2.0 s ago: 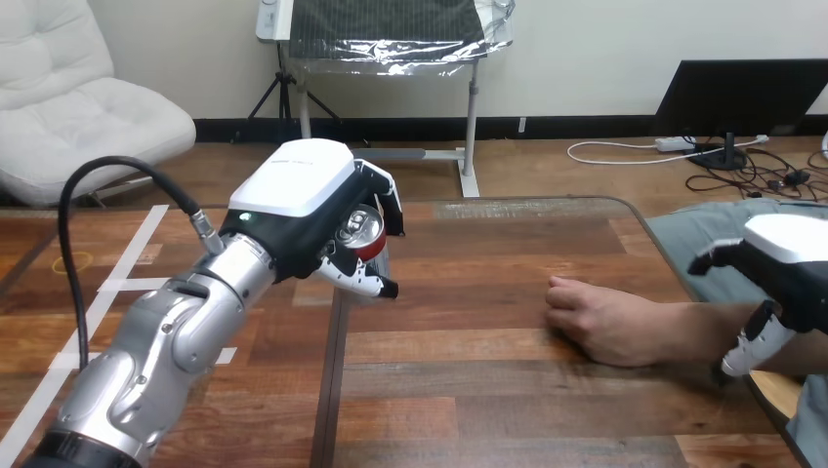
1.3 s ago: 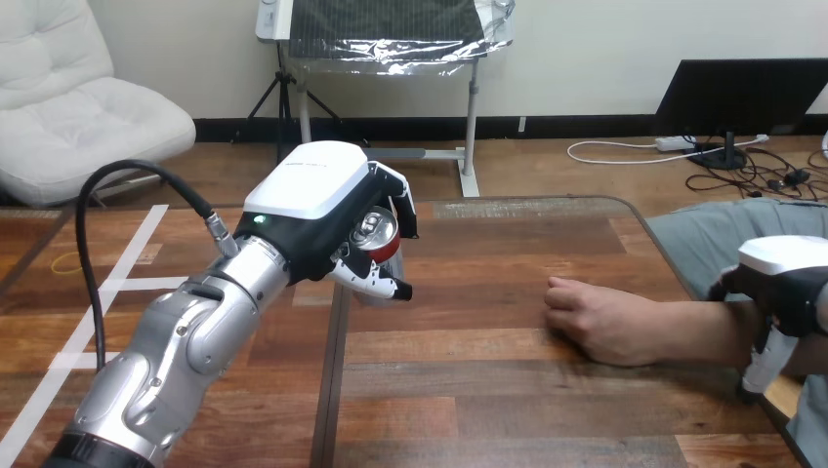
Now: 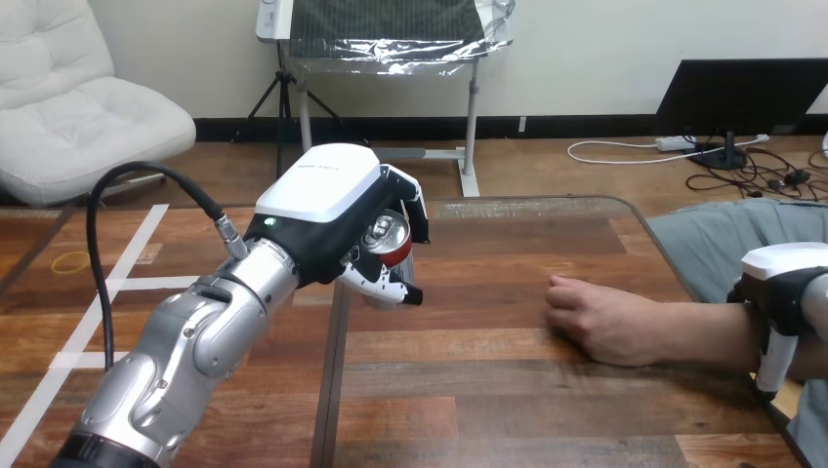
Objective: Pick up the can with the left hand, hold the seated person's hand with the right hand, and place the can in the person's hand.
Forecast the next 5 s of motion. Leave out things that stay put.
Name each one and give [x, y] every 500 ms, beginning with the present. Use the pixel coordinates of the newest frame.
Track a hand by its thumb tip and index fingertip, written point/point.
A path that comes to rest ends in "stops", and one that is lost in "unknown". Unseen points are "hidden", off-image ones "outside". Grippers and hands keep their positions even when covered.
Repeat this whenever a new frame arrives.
silver and red can: [387, 260] [386, 261] [386, 261] [385, 262] [385, 264] [385, 267] [383, 270] [389, 271] [409, 268] [441, 253] [471, 240]
left robot hand: [420, 297]/[426, 242] [420, 299]/[426, 243] [419, 299]/[426, 243] [419, 300]/[425, 245] [419, 302]/[425, 246] [420, 304]/[425, 250] [418, 308]/[422, 253] [424, 309]/[427, 255] [443, 306]/[446, 252] [473, 292]/[477, 236] [505, 279]/[508, 222]
right robot hand: [763, 399]/[730, 301] [753, 401]/[724, 303] [740, 396]/[718, 301] [735, 398]/[717, 301] [736, 395]/[719, 301] [735, 394]/[719, 301] [734, 390]/[719, 300] [723, 382]/[712, 293] [716, 368]/[706, 281] [700, 345]/[690, 256] [686, 328]/[674, 235]
person's hand: [551, 278]/[552, 297] [551, 278]/[552, 297] [549, 278]/[550, 297] [549, 279]/[550, 298] [551, 277]/[552, 298] [548, 278]/[549, 298] [546, 277]/[543, 297] [536, 281]/[527, 301] [528, 274]/[508, 305] [527, 261]/[509, 301] [528, 256]/[492, 277]

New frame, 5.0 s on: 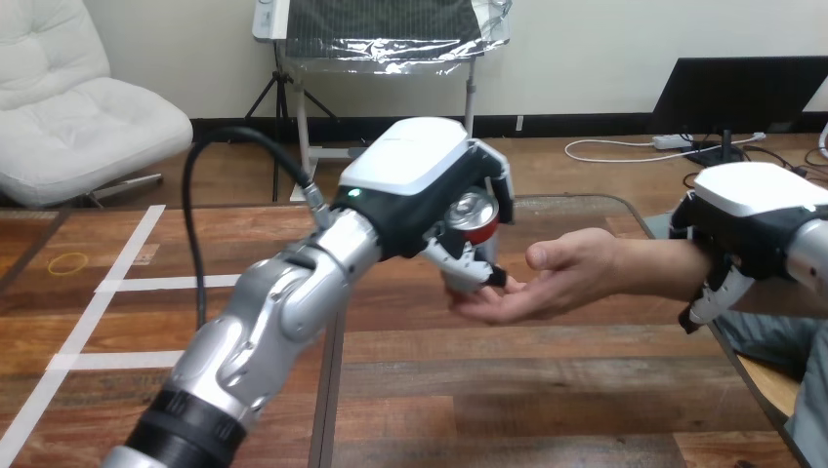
silver and red can: [471, 240] [499, 234] [511, 231] [519, 230] [524, 229] [523, 230] [522, 237] [520, 249] [521, 256] [523, 257] [526, 249]
left robot hand: [505, 279]/[508, 222] [535, 274]/[540, 217] [547, 272]/[553, 215] [555, 271]/[562, 214] [560, 270]/[567, 213] [560, 272]/[566, 215] [550, 284]/[565, 223] [527, 305]/[563, 239] [491, 307]/[532, 219] [450, 297]/[491, 200] [401, 270]/[436, 182]
right robot hand: [686, 328]/[674, 235] [680, 323]/[666, 231] [679, 322]/[665, 231] [679, 323]/[665, 232] [679, 324]/[664, 233] [678, 325]/[662, 234] [683, 330]/[661, 240] [696, 340]/[659, 251] [709, 345]/[665, 244] [720, 345]/[674, 237] [728, 336]/[687, 228]
person's hand: [528, 256]/[492, 277] [525, 246]/[474, 259] [533, 238]/[477, 254] [543, 231]/[484, 251] [550, 226]/[489, 249] [549, 227]/[489, 251] [546, 234]/[489, 258] [540, 243]/[489, 270] [543, 250]/[491, 274] [546, 251]/[494, 273] [550, 242]/[495, 263]

